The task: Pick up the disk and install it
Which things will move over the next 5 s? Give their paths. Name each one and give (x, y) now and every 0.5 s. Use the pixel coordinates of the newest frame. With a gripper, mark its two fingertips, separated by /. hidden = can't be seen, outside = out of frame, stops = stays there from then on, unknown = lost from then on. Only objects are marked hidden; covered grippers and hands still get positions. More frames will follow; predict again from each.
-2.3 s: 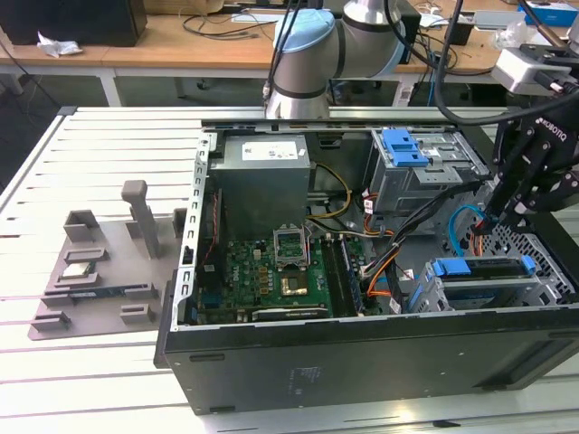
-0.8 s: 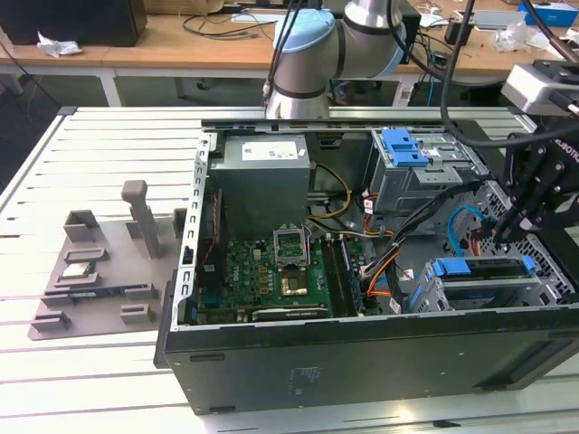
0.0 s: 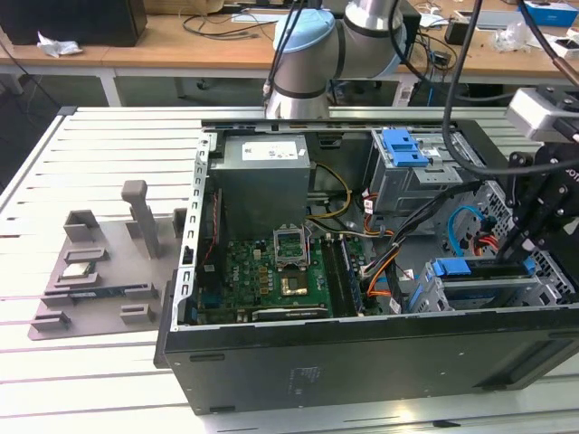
black robot gripper: (498, 255)/(504, 261) (496, 255)/(503, 262) (495, 256)/(501, 262) (498, 252)/(505, 260) (501, 247)/(510, 257) (510, 234)/(518, 242) (516, 224)/(523, 231) (516, 224)/(524, 231) (506, 214)/(524, 234) (479, 215)/(495, 235) (474, 220)/(485, 235)

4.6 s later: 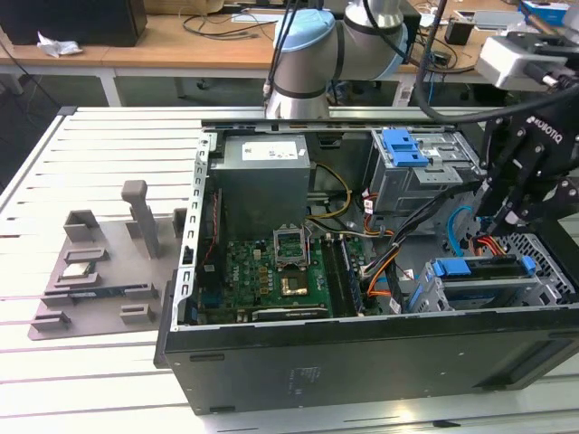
blue SATA cable: (469, 227) (468, 229) (467, 231) (468, 234) (469, 236) stops
black robot gripper: (473, 215)/(489, 235) (474, 221)/(484, 235) (475, 229)/(481, 237) (476, 237)/(483, 245) (478, 244)/(484, 252) (478, 250)/(484, 257) (476, 253)/(483, 260) (477, 254)/(484, 262) (479, 255)/(486, 263) stops

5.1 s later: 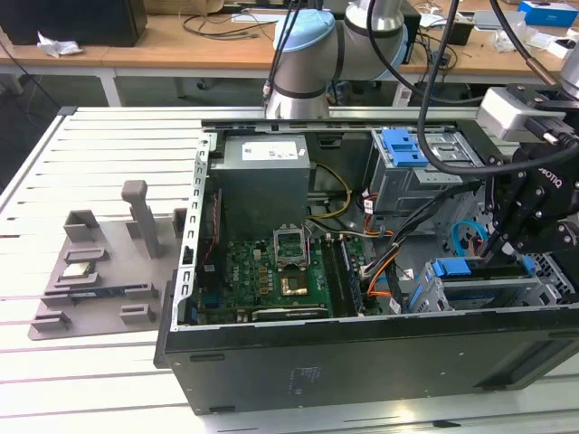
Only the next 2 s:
black robot gripper: (481, 258)/(488, 265) (478, 255)/(485, 263) (476, 251)/(484, 261) (478, 247)/(486, 257) (479, 243)/(489, 254)

